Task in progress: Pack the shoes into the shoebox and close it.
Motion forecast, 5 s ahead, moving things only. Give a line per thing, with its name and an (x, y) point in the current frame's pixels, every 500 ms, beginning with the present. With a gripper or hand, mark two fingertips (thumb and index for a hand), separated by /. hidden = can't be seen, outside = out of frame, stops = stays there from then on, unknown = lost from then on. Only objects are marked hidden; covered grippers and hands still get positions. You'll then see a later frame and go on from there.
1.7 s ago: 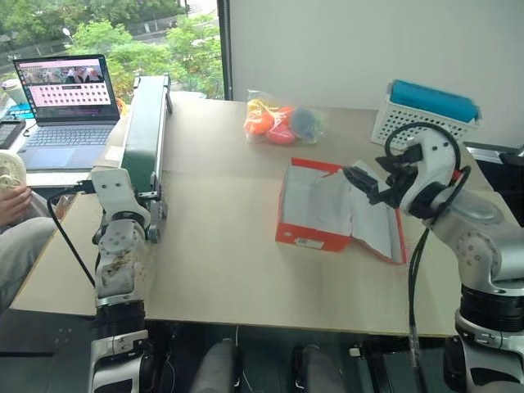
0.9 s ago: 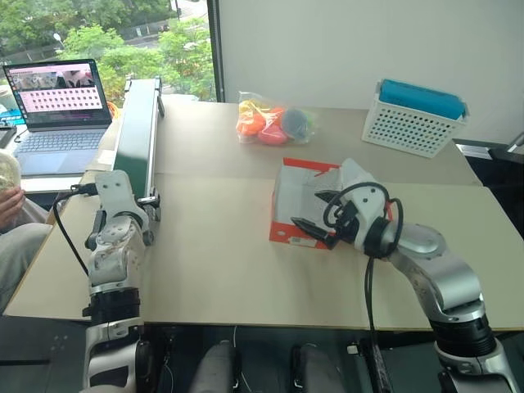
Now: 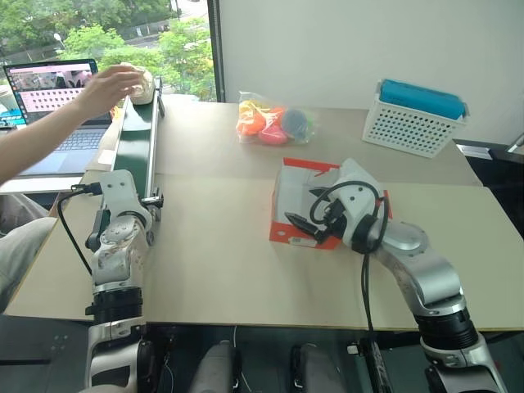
cream shoe: (140, 85) (136, 103) (132, 122) (128, 146) (125, 167) (150, 167) (261, 152) (269, 152) (278, 151) (290, 161) (310, 188)
left gripper: (108, 189)/(147, 191) (107, 189)/(146, 190) (102, 185)/(141, 186) (93, 177)/(131, 178) (102, 179)/(136, 183) (136, 175)/(165, 181) (246, 171)/(271, 176) (253, 172)/(279, 177) (260, 174)/(287, 179) (259, 181)/(291, 192) (259, 193)/(283, 216)
right gripper: (285, 213)/(309, 191) (289, 214)/(314, 193) (294, 215)/(319, 194) (298, 211)/(325, 193) (301, 209)/(330, 191) (302, 195)/(327, 183) (280, 150)/(284, 161) (288, 146)/(292, 157) (296, 142)/(300, 152) (306, 148)/(309, 156) (321, 175)/(324, 181)
human hand: (132, 88)/(142, 72) outside outside outside outside (2, 180)/(7, 197) outside outside outside outside outside

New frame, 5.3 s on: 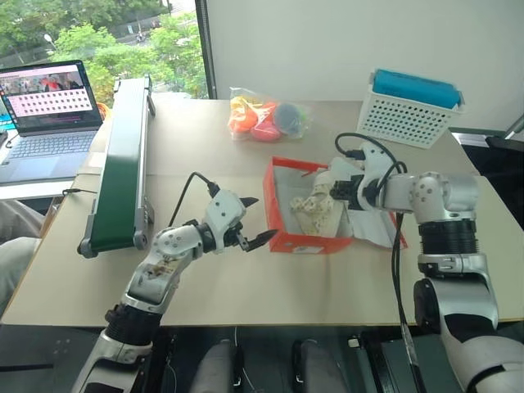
cream shoe: (322, 205) (319, 208) (312, 212) stops
cream shoe: hidden hidden hidden (113, 72) (133, 83) (136, 101) (132, 121) (127, 145) (124, 168) (124, 180) (127, 179)
left gripper: (259, 200)/(278, 231) (256, 198)/(276, 229) (199, 174)/(232, 183) (119, 177)/(158, 178) (103, 186)/(142, 187) (103, 184)/(141, 186) (103, 178)/(140, 180) (100, 167)/(139, 170) (103, 169)/(141, 172) (111, 175)/(143, 180) (117, 176)/(140, 181)
right gripper: (330, 192)/(333, 196) (318, 189)/(322, 194) (301, 164)/(320, 163) (279, 227)/(295, 205) (262, 234)/(282, 207) (260, 230)/(282, 204) (261, 230)/(284, 204) (261, 229)/(284, 204) (260, 227)/(284, 204) stops
human hand: outside outside outside (115, 73)/(117, 57) (127, 84)/(137, 68) outside outside outside outside outside outside

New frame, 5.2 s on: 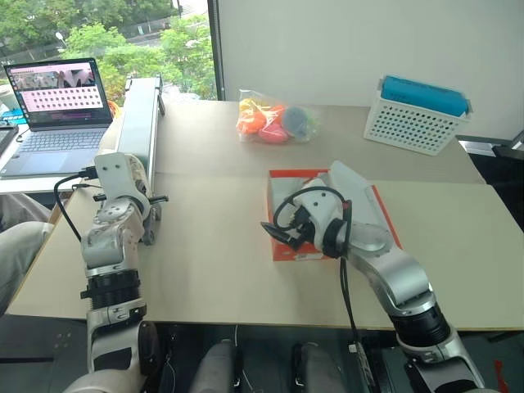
orange shoebox: (321, 213) (321, 213) (320, 213) (316, 212) (317, 213) (317, 213) (317, 213) (315, 213) (310, 214) (301, 219) (298, 221)
cream shoe: (314, 214) (314, 214) (312, 214) (308, 213) (309, 213) (309, 213) (309, 213) (308, 214) (303, 216) (295, 220) (293, 222)
cream shoe: (128, 179) (171, 149) (237, 151) (263, 161) (259, 158) (275, 152) (299, 169) (292, 205) (278, 213) (268, 218) (267, 221)
left gripper: (120, 176)/(139, 182) (163, 146)/(180, 146) (232, 151)/(247, 149) (260, 161)/(273, 160) (258, 161)/(271, 160) (258, 165)/(273, 168) (258, 173)/(275, 183) (254, 179)/(271, 189) (253, 184)/(270, 194) stops
right gripper: (260, 223)/(284, 199) (269, 204)/(291, 189) (286, 154)/(301, 172) (272, 145)/(287, 164) (271, 145)/(276, 153) (289, 141)/(293, 148) (313, 155)/(317, 162) (300, 190)/(305, 194) (279, 197)/(283, 202) (266, 201)/(269, 207) (262, 204)/(265, 209)

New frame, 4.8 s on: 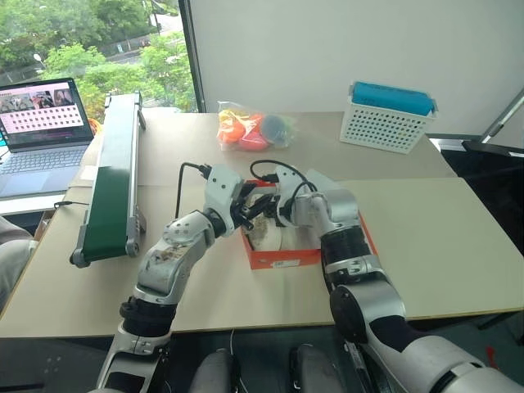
orange shoebox: (296, 222) (301, 220) (306, 219) (304, 219) (297, 220) (274, 223) (277, 222) (284, 220) (282, 219) (285, 218) (275, 217)
cream shoe: (291, 223) (296, 222) (300, 221) (296, 221) (289, 223) (268, 225) (270, 224) (277, 223) (274, 222) (279, 221) hidden
cream shoe: (264, 221) (272, 220) (278, 213) (271, 214) (262, 222) (242, 224) (243, 224) (248, 222) (246, 222) (251, 221) hidden
left gripper: (256, 184)/(273, 195) (256, 183)/(273, 194) (256, 185)/(273, 196) (256, 180)/(272, 192) (255, 180)/(271, 192) (248, 180)/(264, 192) (242, 178)/(257, 189) (206, 202)/(215, 215) (209, 211)/(218, 225) (207, 210)/(216, 223) (203, 206)/(213, 220)
right gripper: (260, 205)/(263, 210) (265, 202)/(269, 207) (286, 200)/(290, 205) (270, 205)/(275, 210) (273, 228)/(269, 197) (251, 236)/(246, 204) (258, 218)/(271, 185) (299, 192)/(304, 200) (329, 300)/(339, 296) (338, 257)/(345, 255) (302, 237)/(308, 234)

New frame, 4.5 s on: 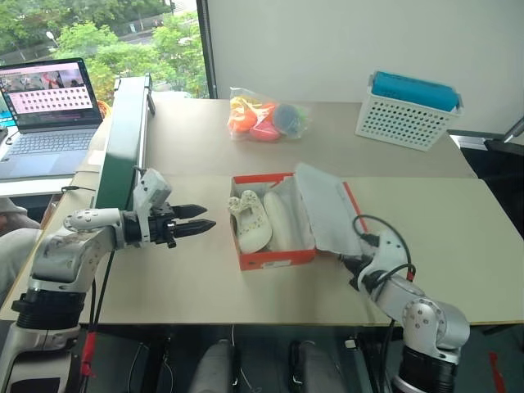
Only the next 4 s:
orange shoebox: (285, 218) (275, 217) (266, 217) (260, 219) (258, 219) (257, 219) (257, 219) (246, 222) (243, 227)
left gripper: (207, 210)/(216, 223) (203, 206)/(213, 220) (200, 203)/(210, 216) (198, 204)/(208, 217) stops
right gripper: (338, 257)/(345, 255) (302, 237)/(308, 234) (266, 217)/(271, 213) (237, 201)/(242, 197) (203, 201)/(209, 197) (199, 186)/(205, 182) (212, 147)/(219, 143) (215, 213)/(219, 209) (214, 218)/(219, 214)

